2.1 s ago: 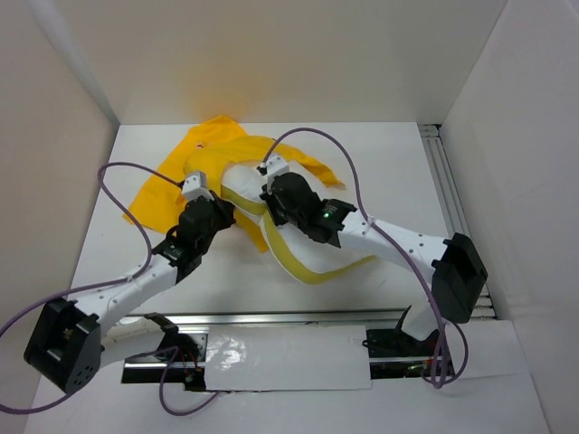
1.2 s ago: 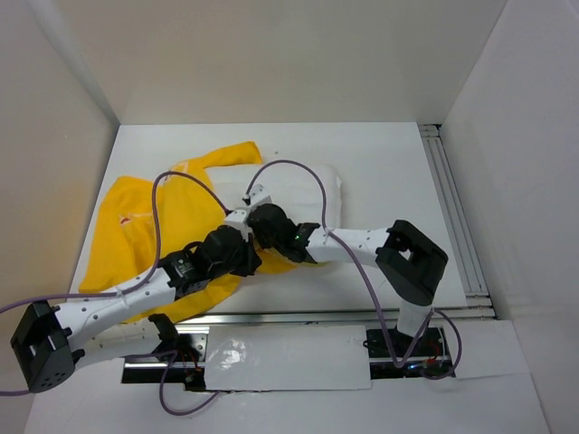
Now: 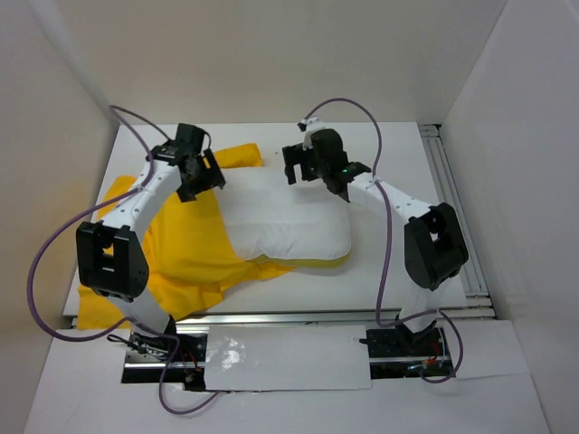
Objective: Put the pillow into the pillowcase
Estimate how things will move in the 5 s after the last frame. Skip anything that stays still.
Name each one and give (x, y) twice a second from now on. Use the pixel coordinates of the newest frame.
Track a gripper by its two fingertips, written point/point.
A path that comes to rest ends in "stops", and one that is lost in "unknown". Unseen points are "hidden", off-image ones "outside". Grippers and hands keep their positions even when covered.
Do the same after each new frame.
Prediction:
white pillow with yellow trim: (271, 218) (271, 218) (271, 218) (271, 218) (273, 231) (283, 230) (284, 234) (294, 254) (296, 257) (296, 256) (297, 251)
yellow pillowcase: (172, 241) (172, 241) (172, 241) (172, 241) (168, 244) (190, 206) (204, 182) (214, 187) (215, 188) (216, 188) (222, 184)
robot's left gripper: (198, 198)/(223, 187) (194, 187)/(220, 179) (196, 181)/(208, 178) (199, 179)/(199, 179) (212, 163)/(212, 163) (264, 151)/(264, 151) (286, 168)/(286, 168) (298, 185)/(298, 185) (298, 181)/(298, 181) (300, 181)/(300, 181) (302, 165)/(302, 165)
robot's right gripper: (285, 172)/(312, 164) (279, 163)/(303, 152) (273, 166)/(295, 150) (252, 193)/(264, 172) (263, 194)/(263, 194) (262, 184)/(262, 184) (266, 186)/(266, 186) (287, 203)/(312, 187) (308, 234)/(333, 220) (308, 228)/(327, 218) (307, 209)/(307, 209)

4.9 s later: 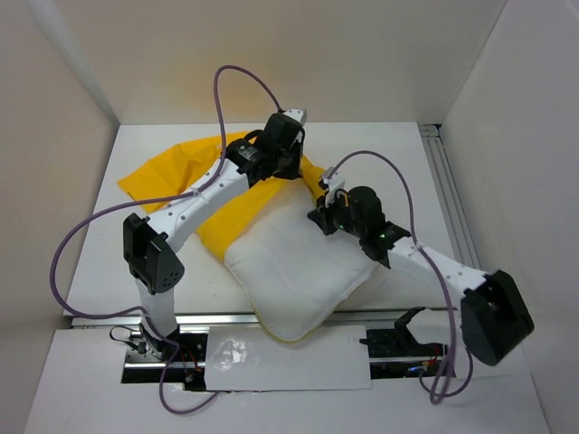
white pillow with yellow trim: (298, 252) (296, 246) (295, 245) (295, 245) (295, 245) (295, 238) (293, 215) (293, 206) (293, 204) (271, 198) (252, 200)
yellow pillowcase: (218, 186) (237, 175) (244, 173) (247, 173) (247, 173) (247, 173) (246, 171) (247, 170) (250, 170) (211, 192) (188, 209)
robot's left gripper: (299, 172)/(299, 172) (317, 181)/(317, 181) (321, 196)/(323, 197) (282, 188)/(310, 192) (192, 242)/(220, 228) (186, 249)/(214, 233) (207, 249)/(234, 240) (228, 230)/(253, 224) (252, 214)/(252, 214) (258, 240)/(258, 240) (265, 264)/(265, 264)
robot's right gripper: (308, 214)/(308, 214) (306, 206)/(306, 206) (309, 210)/(309, 210) (316, 205)/(344, 195) (245, 267)/(269, 244) (264, 264)/(264, 264) (273, 210)/(273, 210) (274, 195)/(274, 195) (275, 193)/(275, 193) (257, 193)/(257, 193) (254, 188)/(254, 188)

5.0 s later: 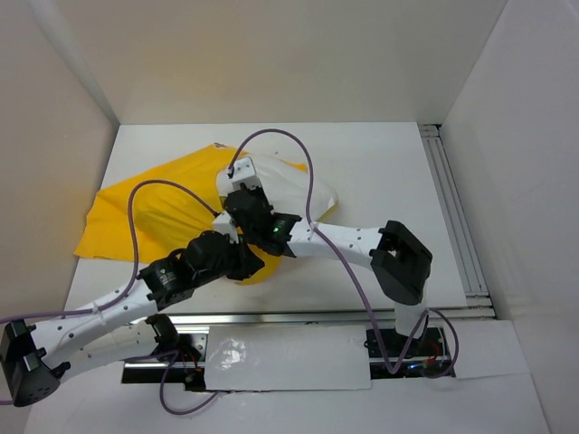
white pillow with yellow trim: (251, 201) (255, 212) (256, 212) (256, 212) (256, 211) (252, 208) (253, 208) (258, 210) (271, 216) (277, 236) (278, 235)
yellow pillowcase: (186, 211) (176, 219) (177, 218) (177, 218) (177, 218) (175, 218) (174, 218) (176, 217) (191, 209) (184, 223) (182, 223)
robot's left gripper: (265, 265)/(265, 265) (266, 277)/(280, 282) (254, 257)/(284, 261) (209, 206)/(238, 201) (212, 205)/(220, 203) (192, 205)/(207, 201) (202, 203)/(202, 203) (234, 180)/(234, 180) (270, 190)/(270, 190) (262, 196)/(262, 196) (253, 185)/(253, 185)
robot's right gripper: (253, 190)/(253, 190) (246, 230)/(270, 214) (285, 214)/(313, 204) (313, 200)/(340, 202) (299, 205)/(324, 207) (297, 203)/(321, 205) (290, 202)/(314, 204) (285, 201)/(285, 201) (299, 212)/(307, 210) (308, 222)/(337, 213) (279, 195)/(299, 180)

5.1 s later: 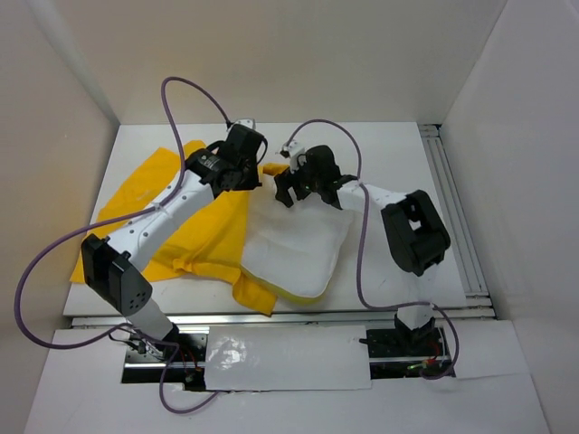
white pillow with yellow trim: (278, 235) (280, 241) (283, 247) (310, 263) (315, 266) (316, 266) (316, 267) (314, 265) (305, 246) (298, 228) (292, 244)
yellow pillowcase: (181, 223) (200, 211) (218, 198) (217, 238) (218, 243) (220, 243) (218, 243) (220, 241) (235, 220) (234, 192) (235, 209)
robot's left gripper: (251, 182)/(251, 182) (253, 175)/(253, 175) (297, 200)/(297, 200) (305, 260)/(305, 260) (288, 234)/(318, 240) (260, 159)/(292, 161) (279, 171)/(304, 184) (292, 191)/(292, 191) (310, 161)/(310, 161) (330, 169)/(330, 169) (305, 154)/(305, 154)
robot's right gripper: (275, 198)/(292, 183) (279, 199)/(279, 199) (286, 201)/(286, 201) (300, 203)/(300, 203) (309, 206)/(309, 206) (306, 210)/(306, 210) (301, 214)/(301, 214) (300, 217)/(300, 217) (281, 199)/(281, 199) (265, 186)/(265, 185) (284, 198)/(311, 177)

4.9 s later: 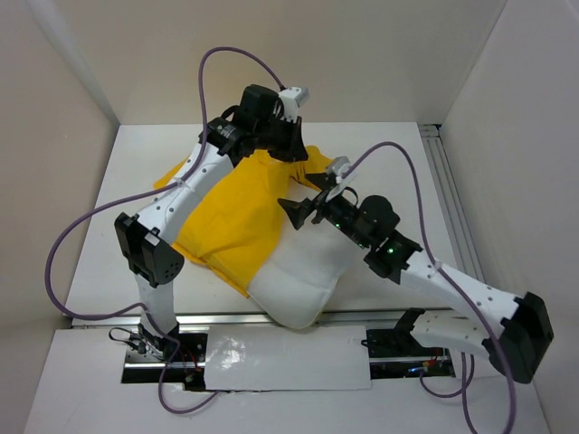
white pillow with yellow trim: (292, 244) (292, 244) (292, 244) (286, 241) (266, 218) (250, 218) (252, 218) (253, 220) (251, 219) (249, 212) (254, 195)
yellow pillowcase: (235, 209) (235, 209) (235, 209) (233, 204) (222, 180) (232, 172) (231, 170) (231, 170) (231, 170) (231, 168) (232, 164)
robot's left gripper: (308, 156)/(308, 156) (304, 152)/(304, 152) (305, 154)/(305, 154) (320, 158)/(320, 158) (317, 159)/(317, 159) (310, 151)/(336, 161) (242, 177)/(273, 175) (159, 245)/(185, 223) (160, 249)/(183, 227) (159, 248)/(182, 226) (173, 245)/(196, 225)
robot's right gripper: (278, 198)/(303, 176) (309, 219)/(338, 204) (310, 205)/(332, 189) (290, 202)/(290, 202) (259, 177)/(259, 177) (262, 184)/(283, 172) (265, 230)/(289, 210) (230, 277)/(252, 254) (211, 277)/(234, 252) (220, 272)/(233, 256) (240, 227)/(240, 227)

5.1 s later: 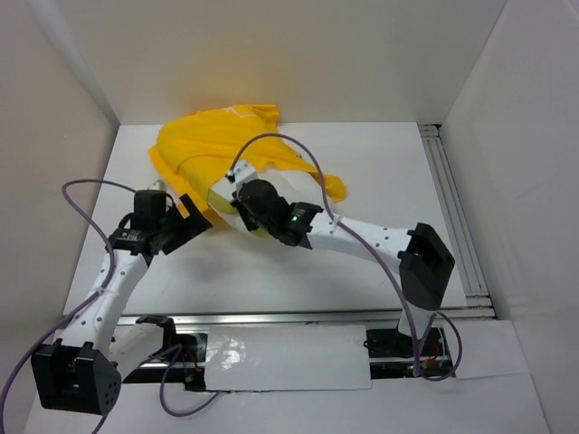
white pillow with yellow trim: (256, 189) (254, 178) (256, 176) (258, 176) (262, 171) (235, 197) (230, 203) (231, 207) stops
yellow pillowcase: (233, 163) (233, 162) (236, 163) (240, 164) (233, 170) (204, 197) (204, 206) (208, 216) stops
robot's left gripper: (186, 240)/(210, 225) (192, 221)/(219, 215) (195, 202)/(223, 202) (220, 196)/(220, 196) (247, 208)/(247, 208) (252, 237)/(252, 237) (256, 234)/(278, 243) (269, 213)/(298, 219) (239, 173)/(268, 174) (243, 178)/(268, 182) (245, 171)/(246, 171)
robot's right gripper: (244, 210)/(244, 210) (251, 194)/(251, 194) (254, 188)/(254, 188) (250, 183)/(250, 183) (240, 155)/(240, 155) (242, 197)/(250, 194) (273, 232)/(302, 220) (314, 216)/(345, 215) (317, 205)/(345, 206) (300, 175)/(325, 175) (291, 181)/(315, 180)

